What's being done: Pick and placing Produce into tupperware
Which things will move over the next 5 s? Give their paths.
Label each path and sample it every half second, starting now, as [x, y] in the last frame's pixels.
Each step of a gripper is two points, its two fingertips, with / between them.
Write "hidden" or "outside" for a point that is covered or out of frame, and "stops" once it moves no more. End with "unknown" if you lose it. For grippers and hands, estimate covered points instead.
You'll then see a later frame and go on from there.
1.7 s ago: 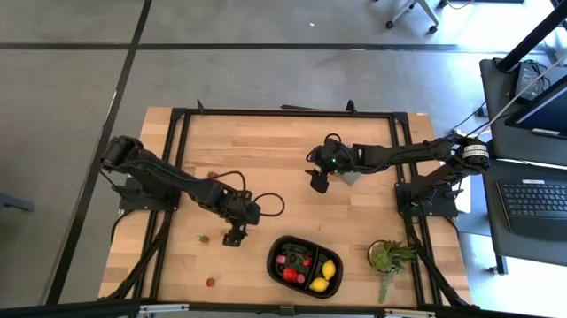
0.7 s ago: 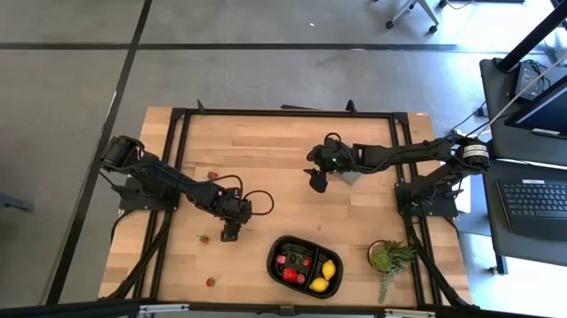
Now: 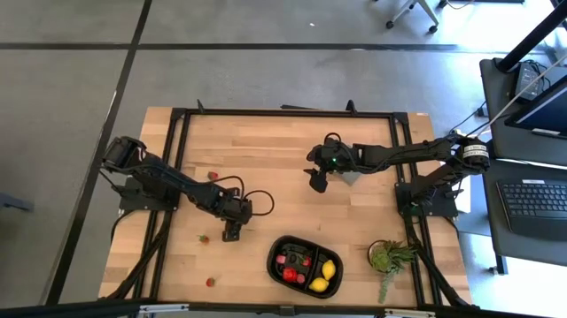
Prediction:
robot's left gripper: [242, 216]/[242, 224] [240, 217]/[240, 220] [263, 234]/[261, 236] [284, 249]/[282, 252] [283, 243]/[279, 249] [263, 214]/[258, 231] [230, 171]/[236, 189] [217, 161]/[224, 178] [209, 163]/[216, 179] [208, 168]/[213, 184] [209, 171]/[213, 182]

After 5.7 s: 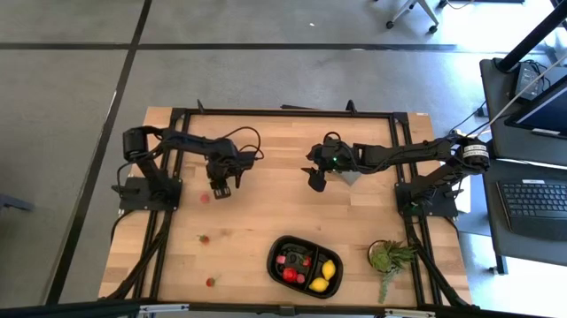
red strawberry: hidden [254, 219] [272, 232] [286, 248] [291, 250] stops
robot's left gripper: [213, 180]/[214, 186] [233, 202]/[233, 208] [284, 230]/[280, 236] [291, 246]/[286, 254] [286, 243]/[281, 253] [242, 195]/[242, 206] [219, 178]/[222, 188] [203, 187]/[206, 196] [201, 182]/[206, 194] [199, 182]/[206, 196] [198, 189]/[206, 203]

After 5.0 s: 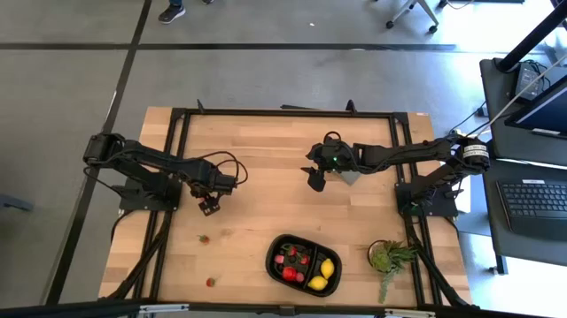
pink raspberry: [205, 199] hidden hidden [235, 224] [264, 227] [278, 240] [282, 245] [279, 239] stops
robot's left gripper: [198, 189]/[206, 203] [203, 195]/[208, 207] [204, 198]/[208, 206] [224, 220]/[224, 224] [270, 221]/[268, 226] [285, 246]/[282, 251] [283, 242]/[278, 251] [265, 226]/[257, 245] [223, 219]/[223, 238] [207, 225]/[209, 242] [208, 227]/[206, 245]

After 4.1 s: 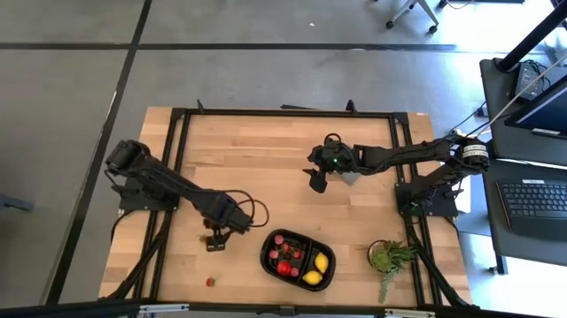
red strawberry: [204, 239] hidden hidden hidden hidden hidden hidden hidden hidden hidden [282, 238]
robot's left gripper: [216, 220]/[216, 239] [207, 225]/[208, 243] [209, 228]/[206, 245] [210, 230]/[208, 248] [206, 231]/[204, 249] [207, 234]/[205, 245] [208, 237]/[207, 243] [251, 243]/[248, 249] [278, 244]/[275, 250] [276, 239]/[270, 252] [260, 222]/[253, 242]

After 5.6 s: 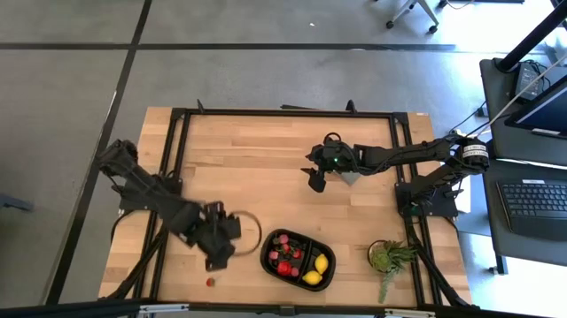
robot's left gripper: [227, 226]/[229, 248] [214, 261]/[219, 283] [209, 270]/[218, 289] [208, 272]/[218, 290] [206, 274]/[215, 292] [205, 272]/[215, 290] [206, 272]/[215, 290] [208, 273]/[216, 289] [210, 274]/[215, 286] [208, 278]/[211, 284] [220, 272]/[222, 279]

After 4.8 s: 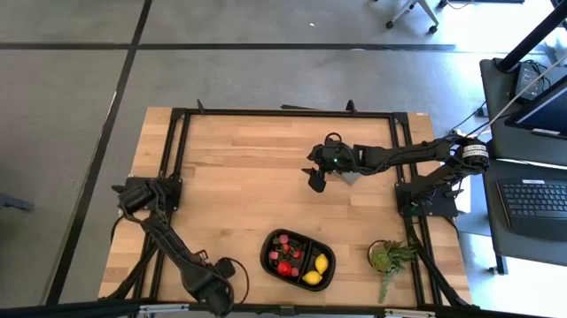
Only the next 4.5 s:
robot's left gripper: [209, 277]/[212, 284] [250, 257]/[250, 264] [281, 238]/[279, 247] [276, 227]/[274, 238] [268, 162]/[268, 174] [227, 152]/[228, 162] [212, 154]/[214, 164] [215, 159]/[217, 168] [221, 161]/[223, 171] [222, 163]/[224, 171]
robot's right gripper: [302, 170]/[307, 158] [301, 169]/[306, 158] [302, 170]/[308, 159] [303, 173]/[308, 162] [315, 149]/[320, 136] [350, 139]/[356, 126] [361, 144]/[368, 132] [366, 150]/[372, 138] [362, 154]/[368, 142] [360, 155]/[366, 144]

